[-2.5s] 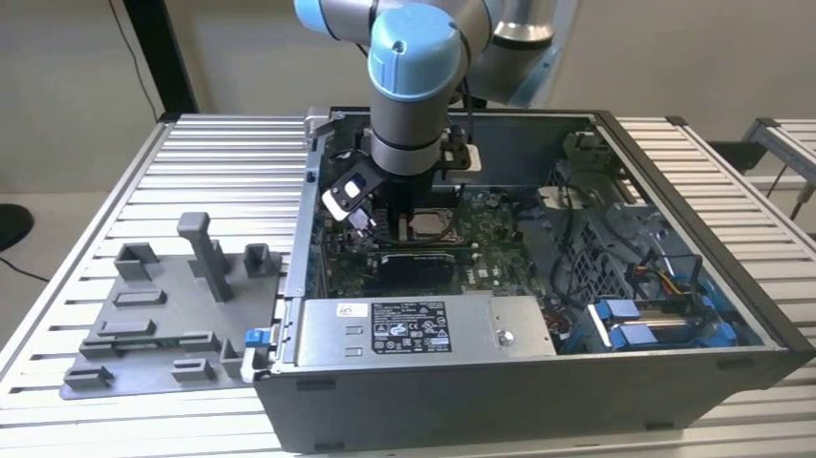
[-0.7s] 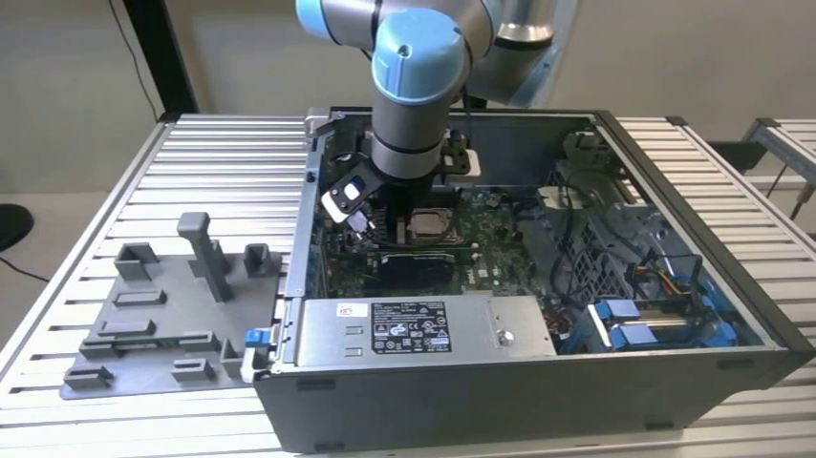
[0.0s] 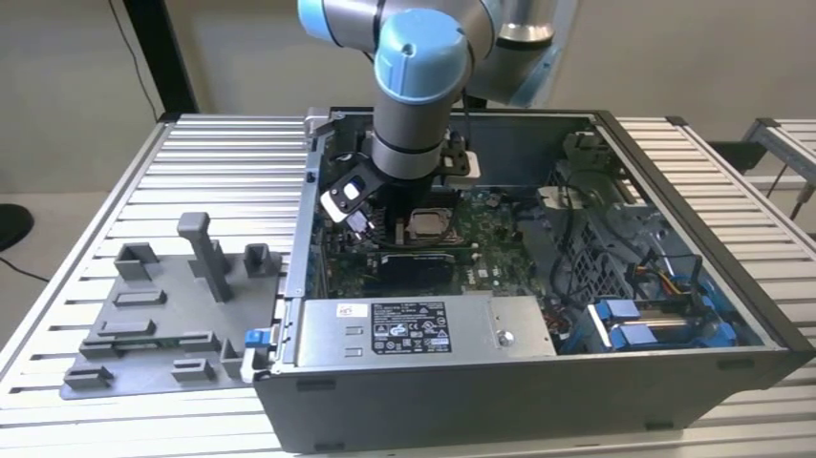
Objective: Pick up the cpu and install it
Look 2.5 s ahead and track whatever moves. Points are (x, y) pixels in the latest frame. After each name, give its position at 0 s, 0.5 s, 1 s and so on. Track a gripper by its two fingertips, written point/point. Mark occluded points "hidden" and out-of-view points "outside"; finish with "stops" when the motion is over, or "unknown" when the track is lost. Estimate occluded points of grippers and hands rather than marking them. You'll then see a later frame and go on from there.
gripper: (390, 245)/(390, 245) (390, 244)/(390, 244) (390, 238)/(390, 238) (390, 229)/(390, 229) (391, 217)/(391, 217) (393, 204)/(393, 204)

